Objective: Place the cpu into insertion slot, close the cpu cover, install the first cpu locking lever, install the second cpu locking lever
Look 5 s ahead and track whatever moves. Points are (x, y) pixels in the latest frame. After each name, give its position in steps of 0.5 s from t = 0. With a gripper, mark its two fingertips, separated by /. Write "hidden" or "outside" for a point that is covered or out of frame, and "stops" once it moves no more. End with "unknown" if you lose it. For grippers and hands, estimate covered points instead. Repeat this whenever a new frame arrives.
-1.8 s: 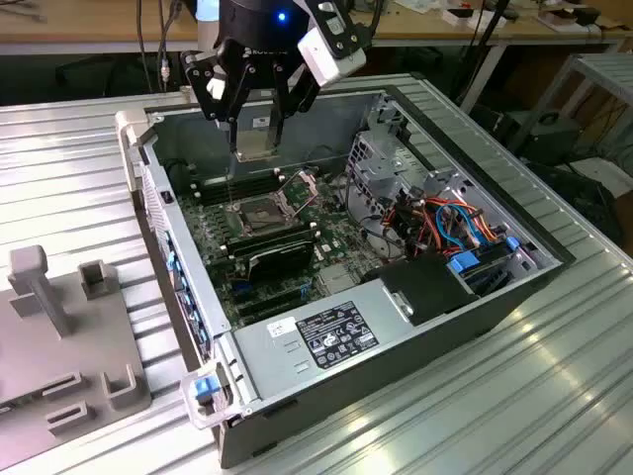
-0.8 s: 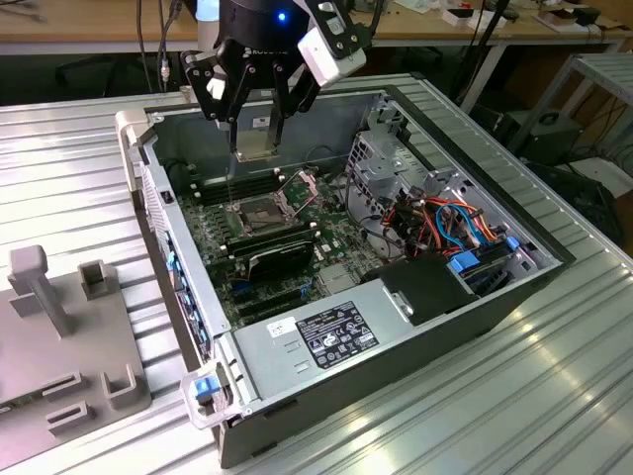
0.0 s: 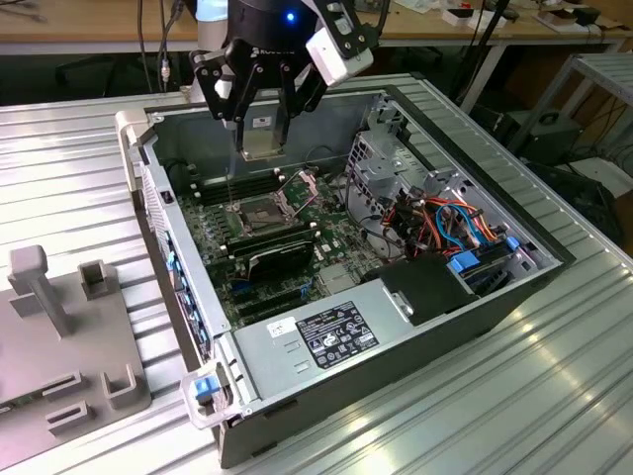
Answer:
gripper: (278, 142)/(242, 147) (280, 143)/(243, 146) (282, 144)/(245, 146) (284, 146)/(247, 145) (285, 147)/(248, 145) (285, 147)/(248, 145) (285, 148)/(248, 145) (286, 150)/(248, 145) (286, 151)/(249, 145) stops

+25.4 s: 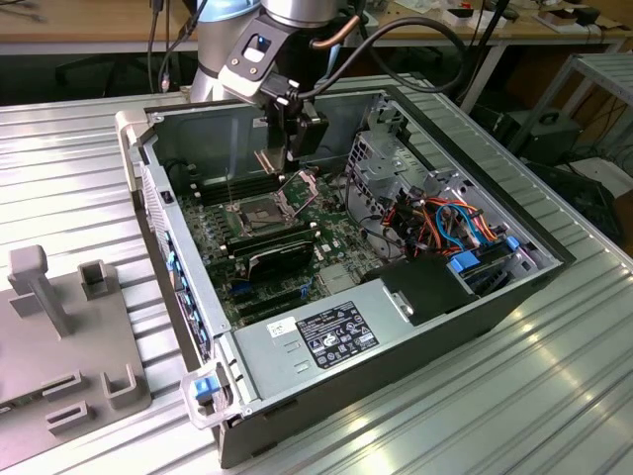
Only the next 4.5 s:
silver CPU chip: (278, 159) (275, 161) (273, 162) (270, 163) (268, 164) (266, 170) (265, 176) (265, 181) (265, 185) (266, 188)
gripper: (290, 170)/(276, 149) (288, 168)/(274, 147) (285, 168)/(271, 147) (280, 171)/(267, 151) (278, 173)/(265, 154) (277, 178)/(264, 159) (276, 184)/(264, 165) (275, 190)/(263, 171) (274, 195)/(263, 176) (276, 197)/(265, 178)

